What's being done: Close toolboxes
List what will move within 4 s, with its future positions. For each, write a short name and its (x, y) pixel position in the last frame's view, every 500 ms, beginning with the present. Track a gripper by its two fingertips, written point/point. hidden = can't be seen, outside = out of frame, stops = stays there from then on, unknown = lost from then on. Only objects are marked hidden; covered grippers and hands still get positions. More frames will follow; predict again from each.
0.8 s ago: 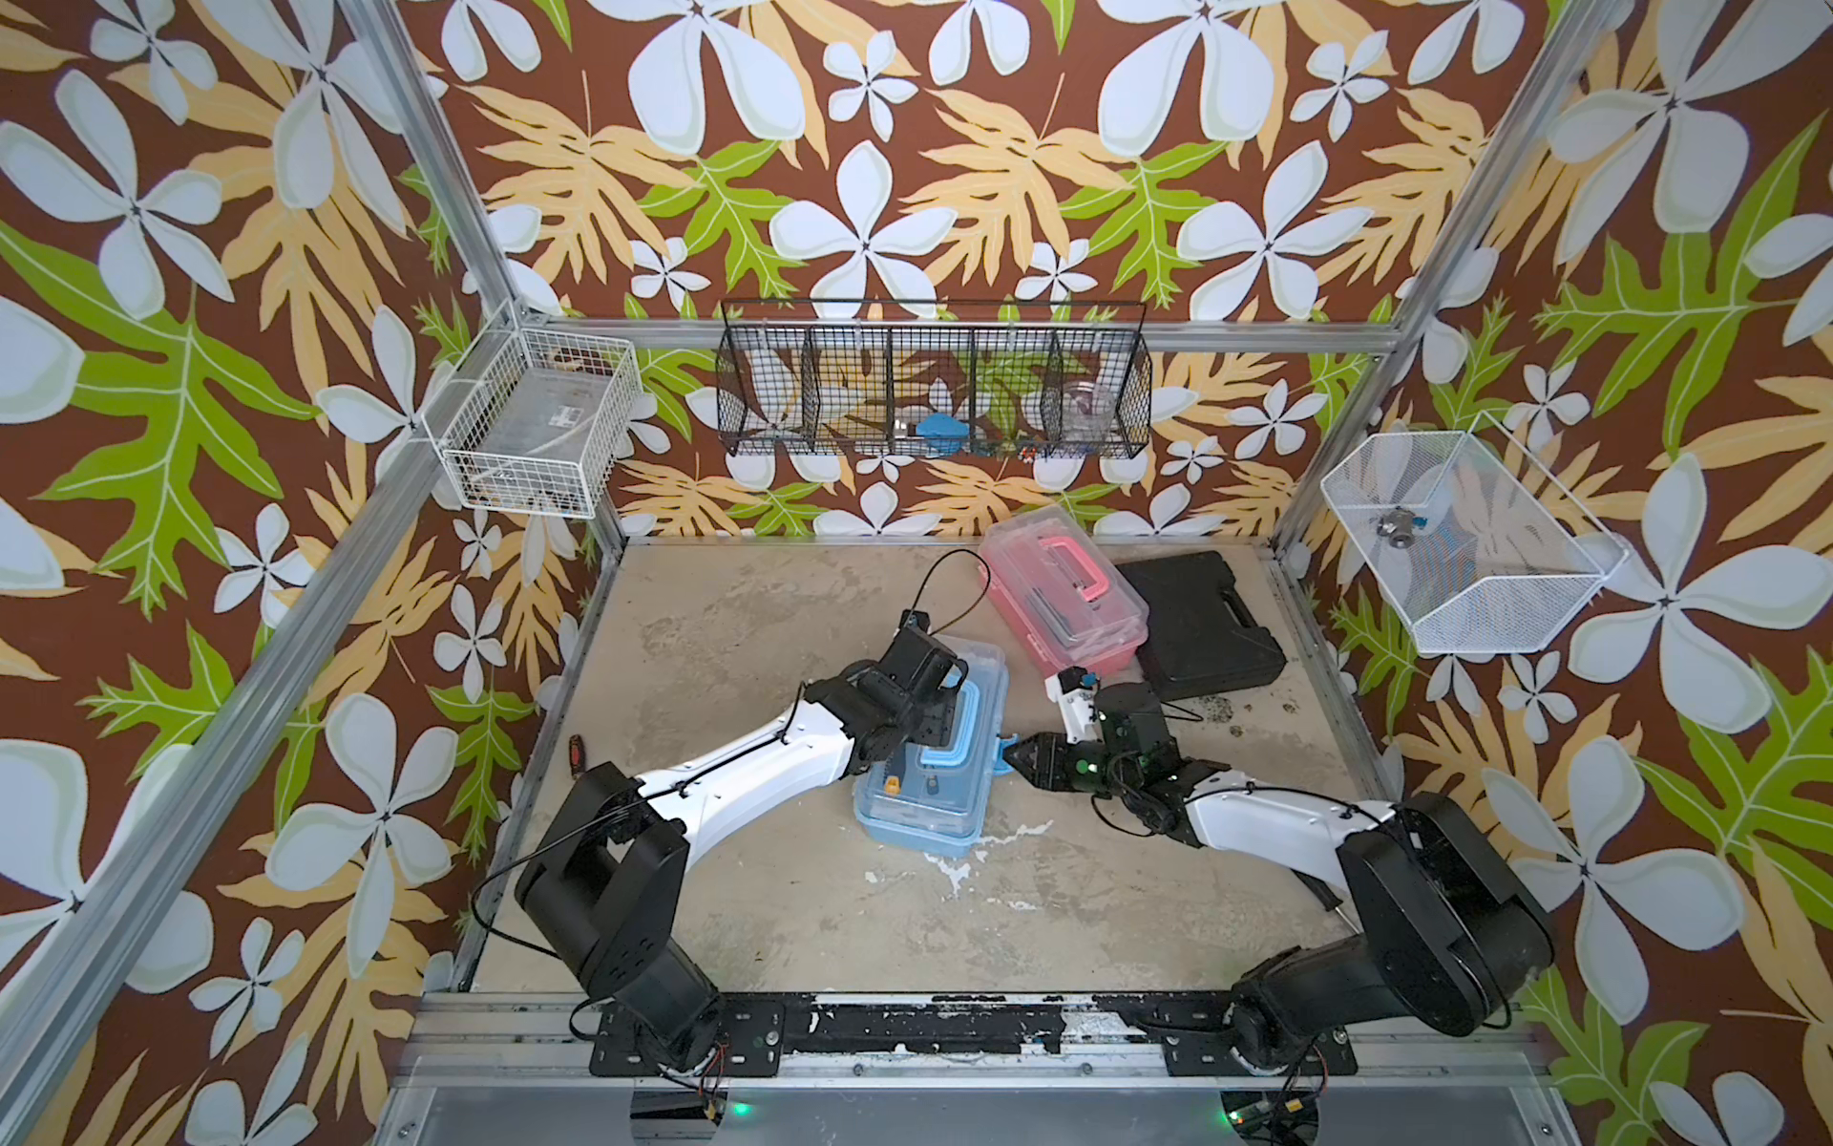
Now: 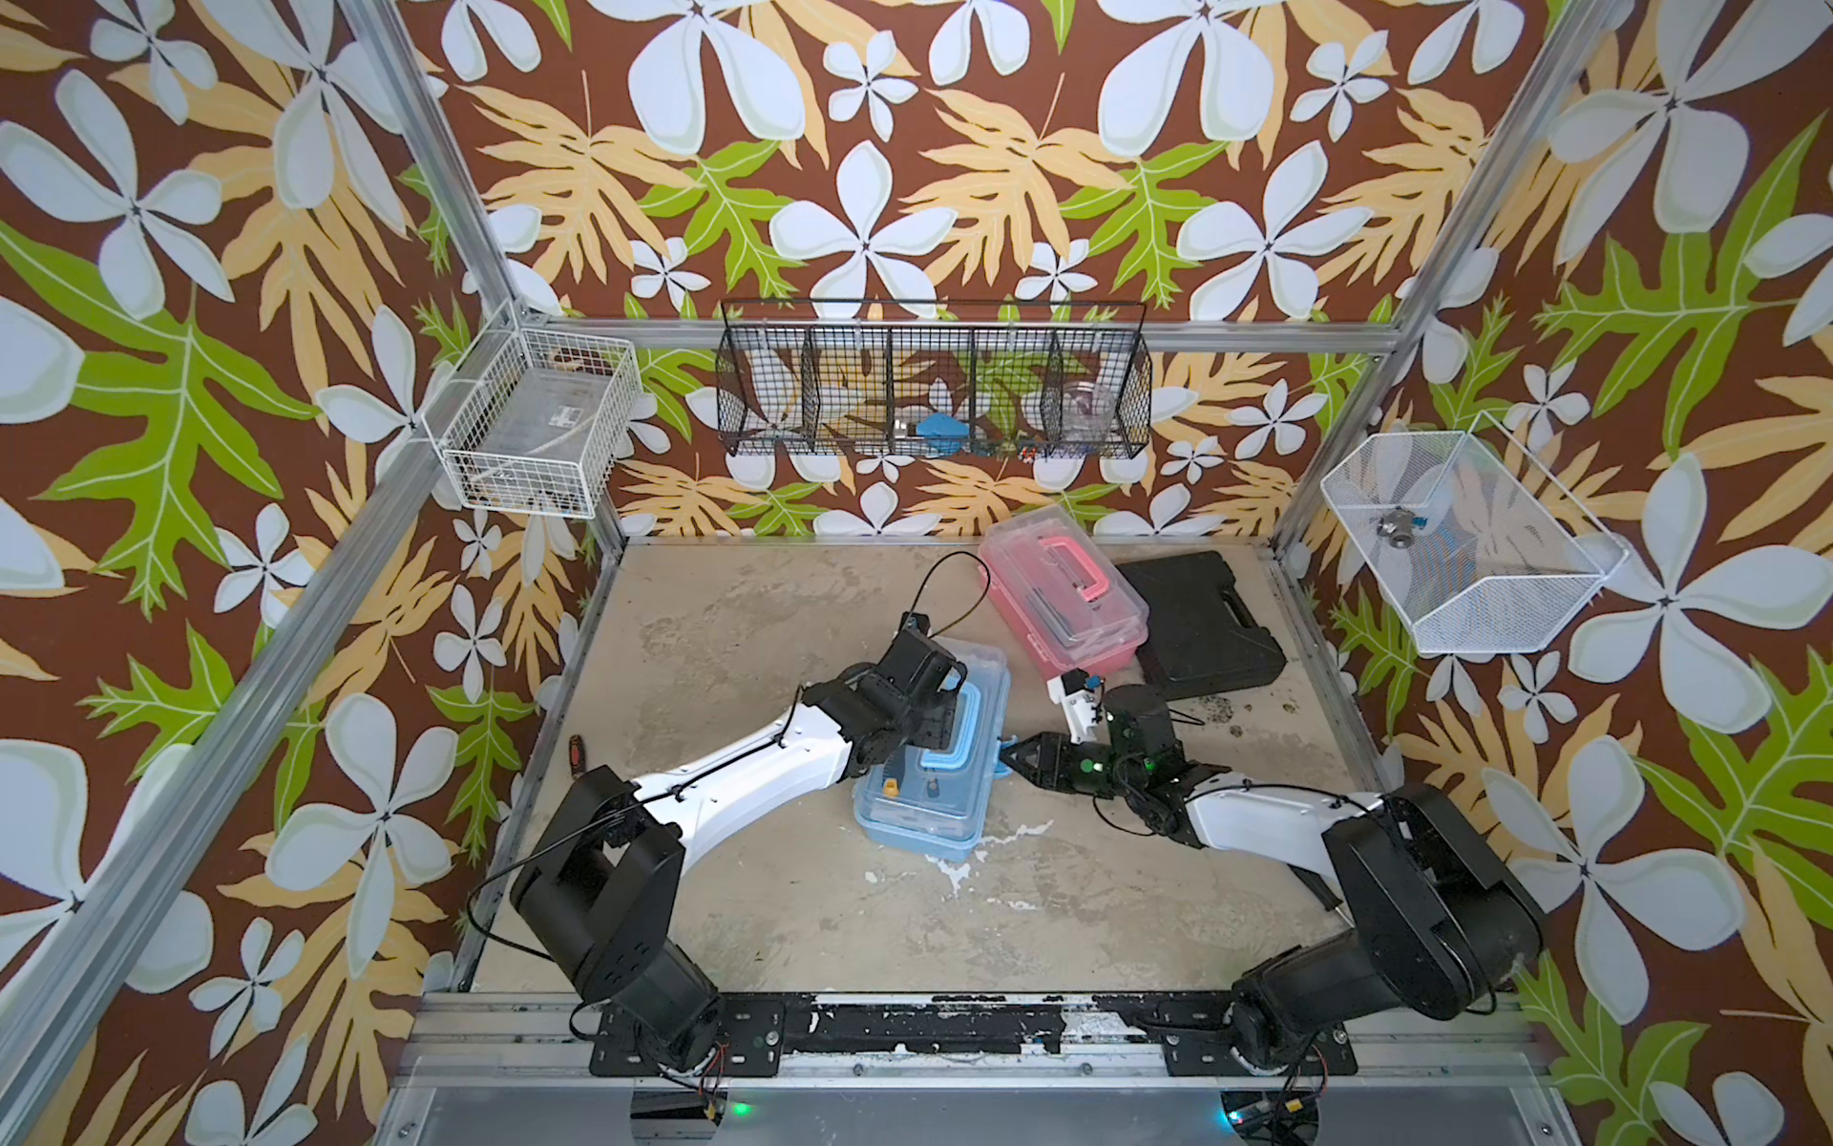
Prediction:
robot's left gripper: (891, 704)/(944, 713) (891, 704)/(943, 713) (893, 703)/(946, 710) (895, 703)/(948, 711) (893, 703)/(950, 710) (821, 645)/(897, 648) (646, 722)/(719, 694) (645, 688)/(720, 662) (672, 703)/(742, 688)
robot's right gripper: (1002, 754)/(1015, 757) (1014, 756)/(1021, 758) (1025, 743)/(1032, 744) (1008, 735)/(1025, 738) (1048, 717)/(1088, 724) (1146, 721)/(1219, 723) (1190, 706)/(1264, 721) (1191, 687)/(1265, 700) (1183, 681)/(1256, 692)

